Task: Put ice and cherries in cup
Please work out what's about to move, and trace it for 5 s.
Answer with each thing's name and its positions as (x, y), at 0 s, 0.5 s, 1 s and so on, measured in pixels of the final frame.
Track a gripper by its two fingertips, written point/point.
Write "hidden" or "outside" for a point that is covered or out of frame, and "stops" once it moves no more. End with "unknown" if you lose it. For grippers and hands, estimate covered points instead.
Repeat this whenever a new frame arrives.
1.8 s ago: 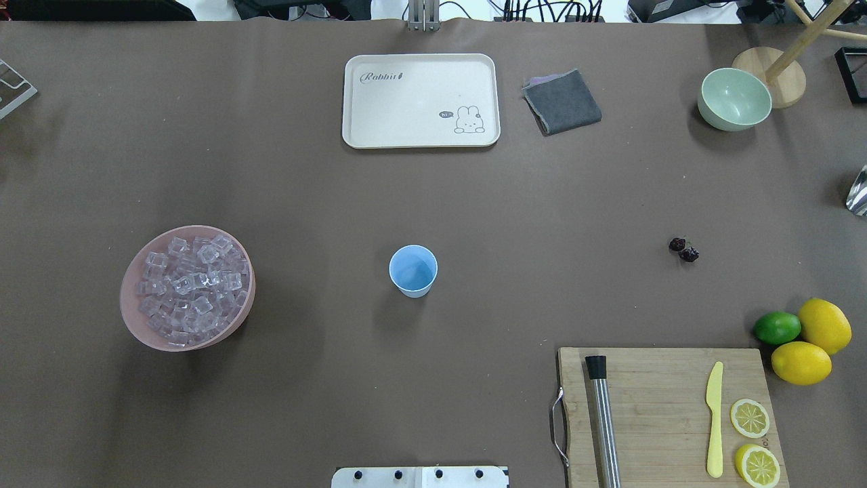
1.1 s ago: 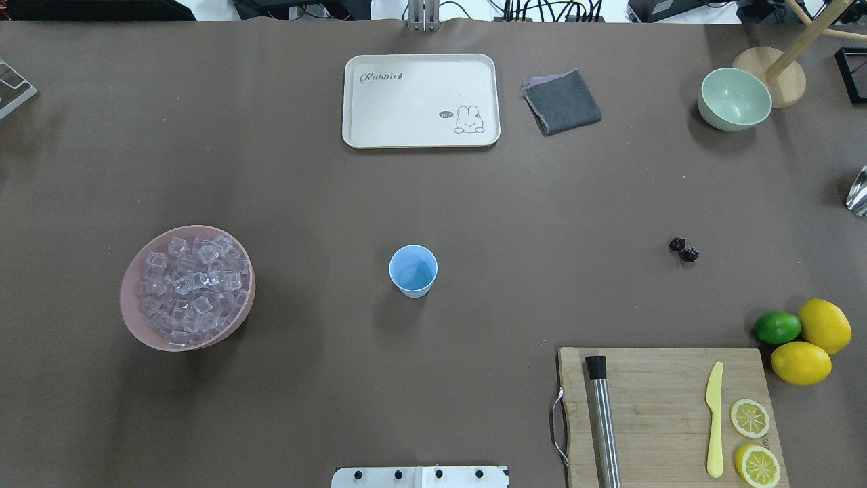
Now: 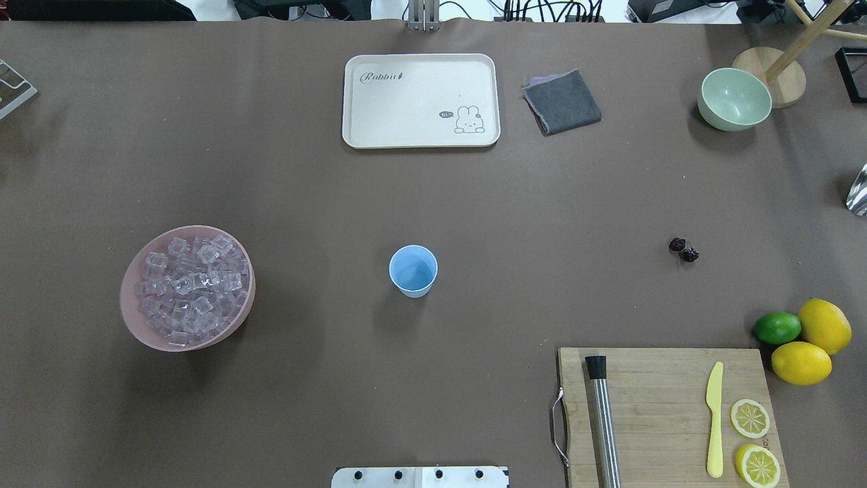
robot's left gripper: outside outside outside outside (22, 167)/(70, 167) (113, 239)/(164, 241) (136, 280)/(189, 288) (156, 296)/(208, 306) (173, 296)/(209, 303) (187, 292)/(221, 299) (189, 291)/(223, 298)
robot's right gripper: outside outside outside outside (845, 165)/outside (831, 160)/outside stops

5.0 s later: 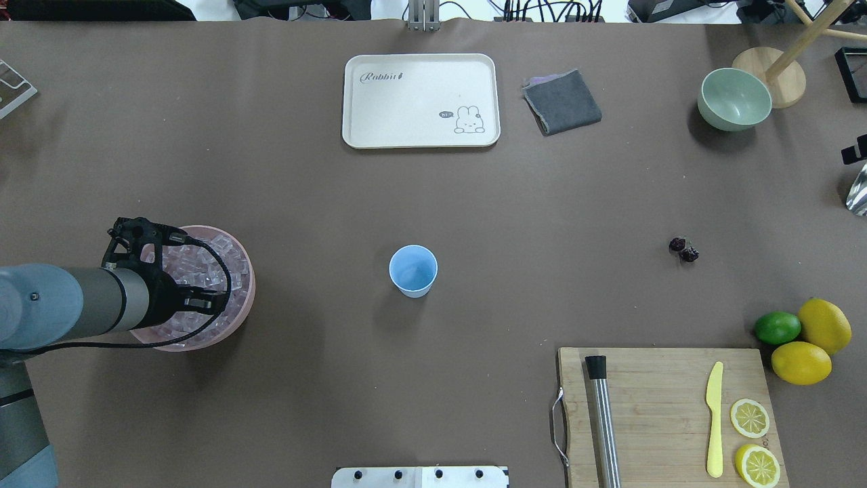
clear ice cube: hidden hidden hidden (203, 308) (203, 308) hidden hidden hidden (209, 309) (216, 301) (241, 287)
robot's left gripper: (189, 291)/(223, 298) (189, 294)/(220, 300) (191, 297)/(209, 301) (196, 296)/(202, 298) (194, 293)/(202, 295) (178, 297)/(212, 304) (180, 302)/(213, 308) (182, 304)/(213, 309) (188, 305)/(210, 309) (192, 300)/(210, 303) (224, 279)/(241, 282)

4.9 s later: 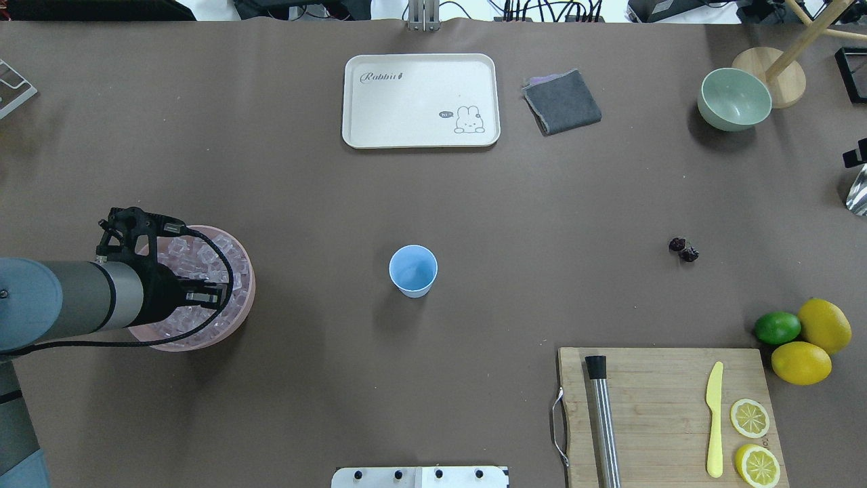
clear ice cube: (221, 294) (313, 260) (383, 243) (407, 262) (423, 274) hidden (413, 282) stops
robot's left gripper: (210, 286)/(228, 289) (304, 253)/(320, 253) (376, 241)/(393, 239) (401, 258)/(418, 255) (409, 270)/(430, 267) (370, 274)/(419, 268) (259, 278)/(309, 287) (164, 276)/(215, 294) (128, 298)/(181, 314) (146, 317)/(199, 326) (155, 326)/(208, 335)

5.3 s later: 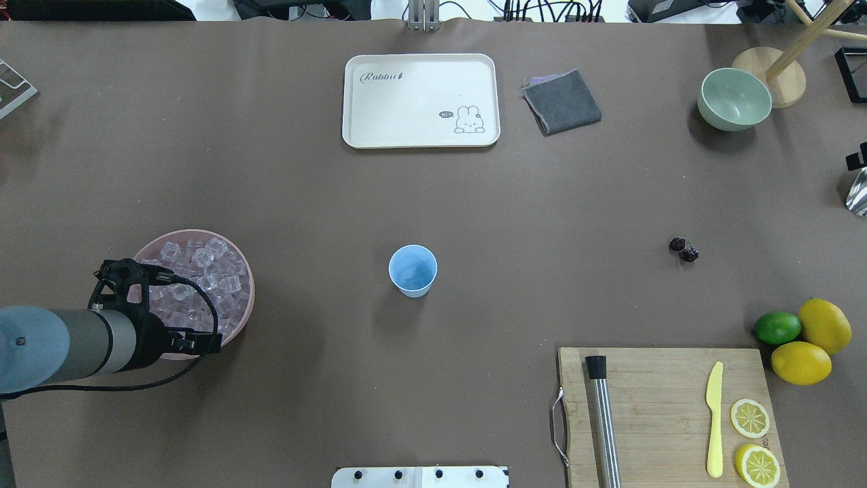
clear ice cube: hidden hidden hidden (205, 335) (205, 334) (207, 329) (250, 306) (311, 275) (371, 245) (397, 242) (402, 256)
robot's left gripper: (164, 333)/(216, 340) (170, 333)/(221, 339) (174, 332)/(221, 338) (186, 331)/(213, 335) (193, 330)/(209, 332) (194, 325)/(210, 327) (212, 302)/(228, 304) (277, 269)/(292, 269) (372, 237)/(387, 234) (394, 236)/(408, 233) (394, 253)/(424, 247)

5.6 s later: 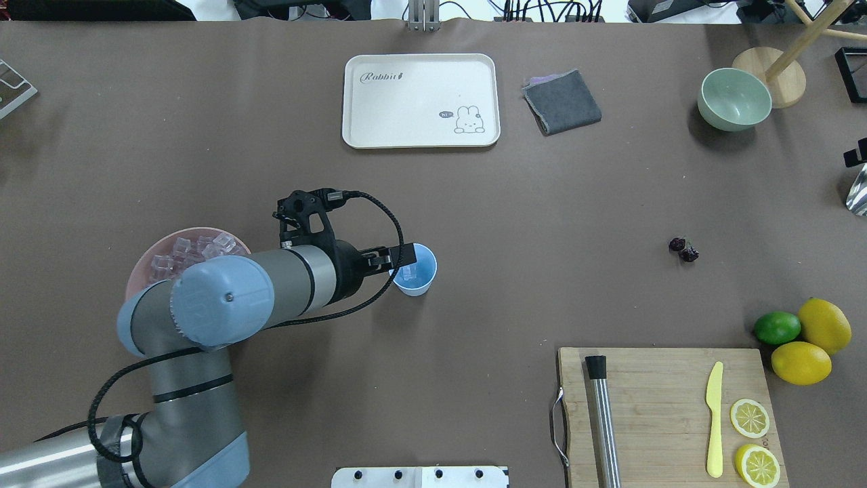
robot's left gripper: (358, 262)/(406, 254) (266, 264)/(316, 268) (208, 221)/(254, 236) (201, 211)/(241, 234) (203, 215)/(235, 233) (211, 233)/(242, 248) (203, 244)/(235, 258) (201, 247)/(231, 259) (205, 247)/(234, 259) (208, 247)/(236, 259) (216, 249)/(231, 256)

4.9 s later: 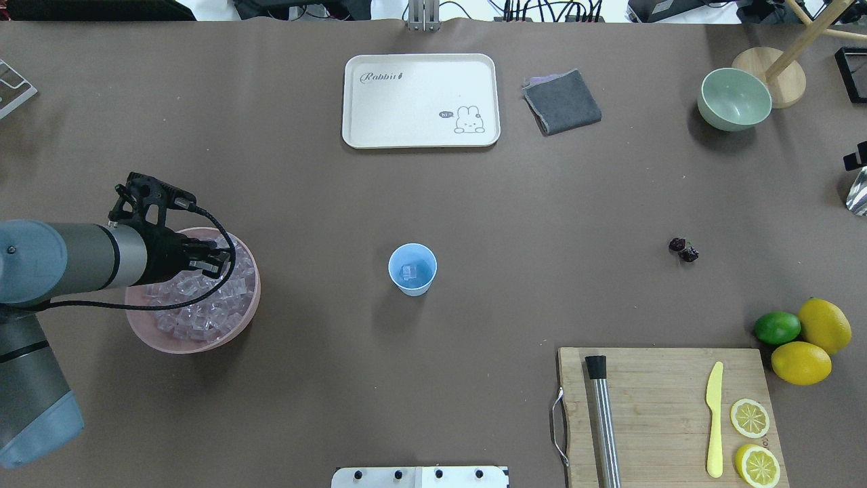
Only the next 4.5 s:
clear ice cube: (225, 245) (226, 244) (255, 238) (323, 233) (388, 237) (409, 255) (412, 269) stops
robot's left gripper: (215, 249)/(232, 256) (219, 249)/(231, 255) (232, 249)/(244, 255) (323, 244)/(335, 245) (382, 249)/(395, 249) (404, 266)/(417, 267) (404, 273)/(427, 274) (356, 272)/(405, 273) (172, 244)/(221, 253) outside

